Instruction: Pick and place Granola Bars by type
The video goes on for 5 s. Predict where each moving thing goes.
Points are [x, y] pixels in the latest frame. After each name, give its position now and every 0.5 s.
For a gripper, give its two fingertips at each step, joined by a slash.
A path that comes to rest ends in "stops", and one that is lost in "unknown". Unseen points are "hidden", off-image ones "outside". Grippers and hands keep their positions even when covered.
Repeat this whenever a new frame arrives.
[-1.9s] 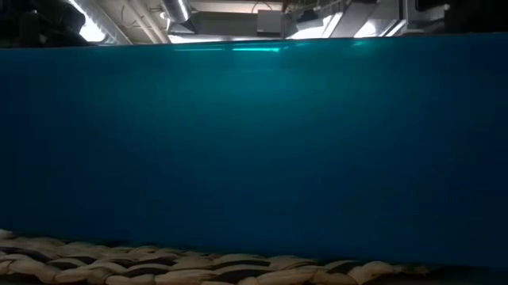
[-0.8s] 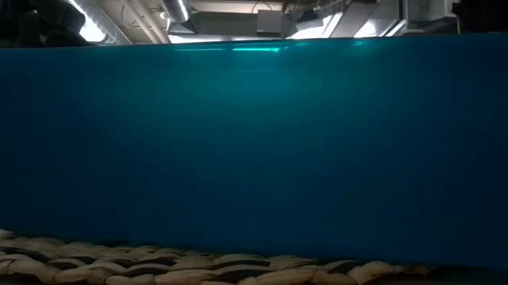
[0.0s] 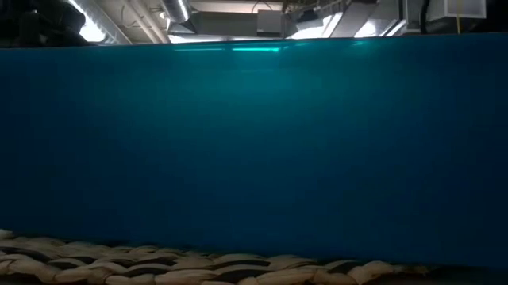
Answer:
right gripper: outside outside outside outside outside outside outside outside outside [306, 11]/[321, 8] [306, 47]/[324, 46]

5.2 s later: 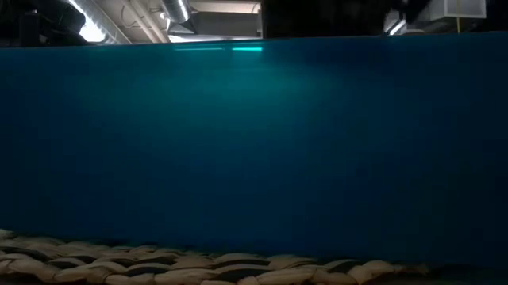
right gripper: [306, 71]/[325, 71] [306, 103]/[333, 103] [296, 103]/[347, 103] [316, 59]/[356, 68] outside outside outside outside outside outside outside

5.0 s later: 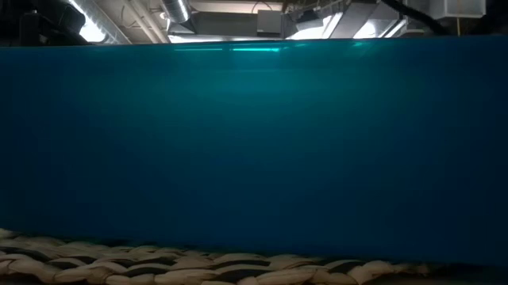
right gripper: outside outside outside outside outside outside outside outside [246, 12]/[266, 16] [266, 107]/[286, 115] [270, 166]/[290, 174]

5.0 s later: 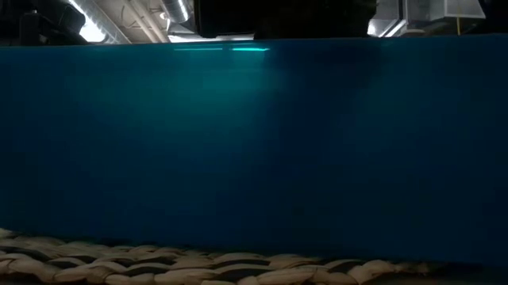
right gripper: [270, 166]/[290, 174] [262, 182]/[282, 190] [245, 156]/[298, 167] [287, 71]/[330, 89] outside outside outside outside outside outside outside

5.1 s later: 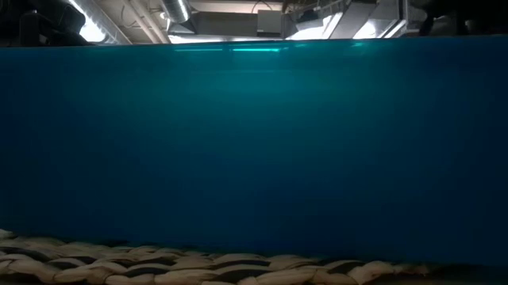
light blue and red granola bar: hidden hidden hidden hidden [386, 14] [346, 11] [302, 28] hidden hidden hidden hidden
right gripper: outside outside outside outside [413, 25]/[429, 32] outside [308, 35]/[324, 40] [301, 90]/[317, 94] [290, 127]/[306, 131] [282, 150]/[298, 154] [278, 166]/[298, 170]

